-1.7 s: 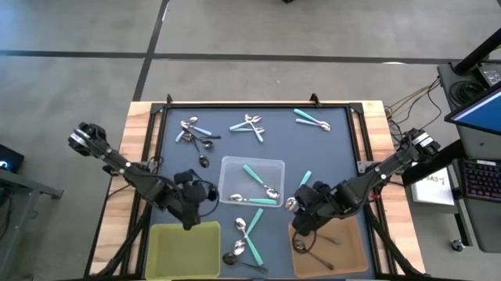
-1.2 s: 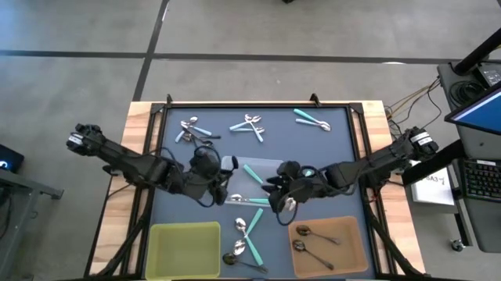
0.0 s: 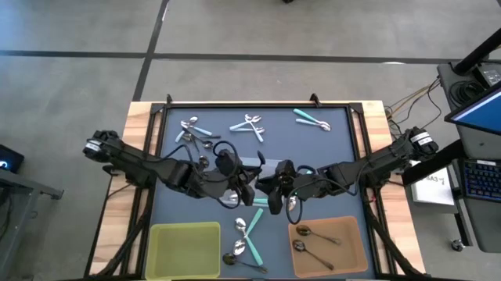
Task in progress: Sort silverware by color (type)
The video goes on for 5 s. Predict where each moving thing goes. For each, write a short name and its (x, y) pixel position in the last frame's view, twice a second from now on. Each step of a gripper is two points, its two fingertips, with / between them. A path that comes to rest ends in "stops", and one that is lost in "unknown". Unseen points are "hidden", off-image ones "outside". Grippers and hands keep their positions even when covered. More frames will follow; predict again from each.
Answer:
black spoon: (258, 170) (260, 171) (267, 169) (290, 189) (315, 232) (317, 239) (320, 247) (323, 252) stops
robot's left gripper: (261, 168)/(261, 168) (263, 170)/(263, 170) (261, 168)/(261, 169) (238, 164)/(241, 169) (211, 172)/(213, 176) (202, 180)/(203, 184) (219, 202)/(218, 207) (214, 200)/(213, 205) (207, 217)/(207, 222) (200, 223)/(201, 228) (184, 228)/(184, 234)
robot's right gripper: (256, 184)/(258, 180) (256, 179)/(256, 178) (260, 177)/(260, 177) (293, 206)/(293, 206) (328, 247)/(328, 247) (329, 251)/(331, 245) (327, 250)/(329, 243) (323, 246)/(325, 240) (303, 240)/(305, 235) (268, 236)/(267, 229) (254, 239)/(253, 233)

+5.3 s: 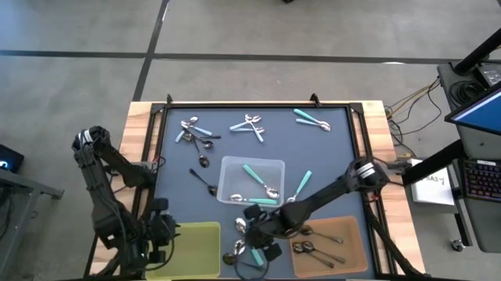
green-handled spoon: (248, 232) (248, 232) (248, 231) (249, 228) (249, 224) (246, 206) (251, 182) (251, 191) (248, 194) stops
robot's left gripper: (180, 228)/(180, 234) (178, 229)/(178, 235) (179, 227)/(179, 233) (179, 226)/(180, 232) (179, 227)/(180, 232) (182, 225)/(183, 230) (182, 225)/(183, 231) (182, 226)/(183, 231) (180, 228)/(180, 233) (176, 231)/(176, 237) (172, 238)/(171, 243)
robot's right gripper: (252, 239)/(249, 233) (250, 231)/(248, 226) (254, 229)/(251, 224) (254, 230)/(253, 228) (254, 230)/(253, 228) (246, 201)/(246, 199) (253, 185)/(254, 182) (253, 195)/(255, 187) (255, 218)/(258, 213) (256, 241)/(260, 236) (253, 248)/(257, 243)

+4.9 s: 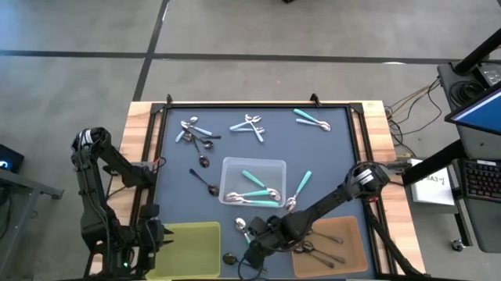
green-handled spoon: (250, 242) (250, 242) (250, 240) (244, 241) (251, 200) (258, 169) (258, 172) stops
robot's left gripper: (173, 235)/(173, 241) (167, 241)/(167, 247) (167, 240)/(167, 246) (170, 238)/(170, 244) (179, 233)/(179, 239) (191, 224)/(193, 229) (197, 209)/(199, 214) (205, 194)/(206, 199) (207, 186)/(206, 190) (208, 180)/(207, 184) (208, 182)/(207, 186)
robot's right gripper: (254, 247)/(258, 242) (252, 249)/(255, 245) (258, 245)/(259, 243) (250, 246)/(251, 245) (260, 204)/(261, 202) (266, 175)/(267, 172) (278, 185)/(280, 176) (290, 194)/(290, 185) (297, 182)/(300, 174) (294, 178)/(298, 170) (294, 178)/(297, 170)

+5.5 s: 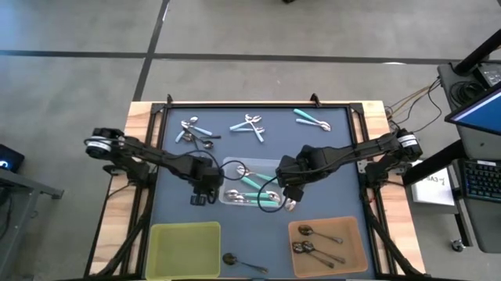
black spoon: (204, 183) (206, 186) (206, 180) (219, 173) (231, 169) (242, 167) (249, 166) (250, 167) (251, 167) (279, 192) (286, 217)
green-handled spoon: (248, 194) (261, 193) stops
green-handled spoon: (298, 191) (308, 194) stops
robot's left gripper: (206, 185)/(206, 189) (211, 186)/(211, 186) (213, 180)/(213, 180) (223, 169)/(223, 169) (243, 157)/(243, 157) (254, 164)/(254, 164) (254, 162)/(254, 162) (254, 163)/(254, 163) (254, 164)/(254, 165) (245, 164)/(248, 169) (243, 165)/(245, 170)
robot's right gripper: (293, 178)/(296, 170) (293, 178)/(296, 170) (293, 176)/(296, 168) (272, 187)/(276, 179) (247, 188)/(250, 181) (245, 184)/(248, 177) (243, 182)/(245, 175) (241, 174)/(243, 170) (244, 171)/(244, 171) (277, 182)/(277, 182) (303, 224)/(303, 224)

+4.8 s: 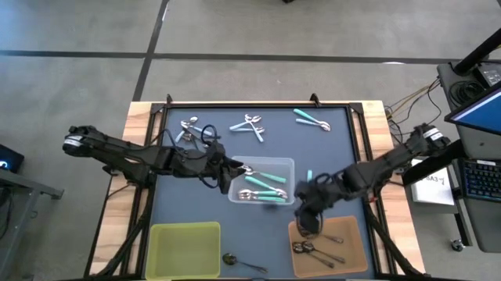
black spoon: (296, 207) (272, 233) (270, 233) stops
robot's left gripper: (243, 165)/(246, 170) (242, 165)/(245, 170) (240, 172)/(242, 177) (233, 187)/(235, 192) (227, 194)/(229, 199) (221, 206)/(223, 211) (219, 209)/(221, 214) (218, 210)/(220, 215) stops
robot's right gripper: (295, 215)/(295, 215) (311, 233)/(311, 233) (311, 234)/(311, 234) (298, 228)/(297, 226) (284, 232)/(280, 225) (275, 232)/(271, 227) (271, 231)/(267, 226) (270, 230)/(267, 227) (270, 231)/(267, 228) (271, 232)/(268, 230) (270, 232)/(270, 232)

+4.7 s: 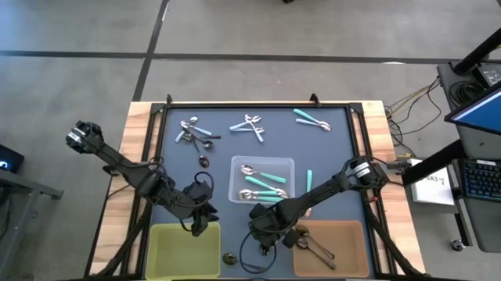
black spoon: (268, 233) (267, 234) (266, 233) (274, 233) (292, 241) (310, 249) (321, 253) stops
robot's left gripper: (217, 213)/(218, 219) (217, 212)/(218, 218) (217, 213)/(218, 218) (216, 214)/(217, 220) (216, 213)/(217, 219) (216, 213)/(217, 219) (216, 212)/(217, 218) (215, 211)/(216, 217) (211, 208)/(213, 214) (208, 202)/(210, 209) (202, 197)/(204, 203)
robot's right gripper: (272, 233)/(268, 230) (271, 233)/(270, 233) (265, 236)/(265, 235) (285, 234)/(285, 234) (323, 251)/(323, 251) (331, 247)/(331, 246) (310, 227)/(312, 221) (309, 185)/(314, 183) (307, 187)/(313, 186) (303, 190)/(310, 188) (307, 191)/(312, 190)

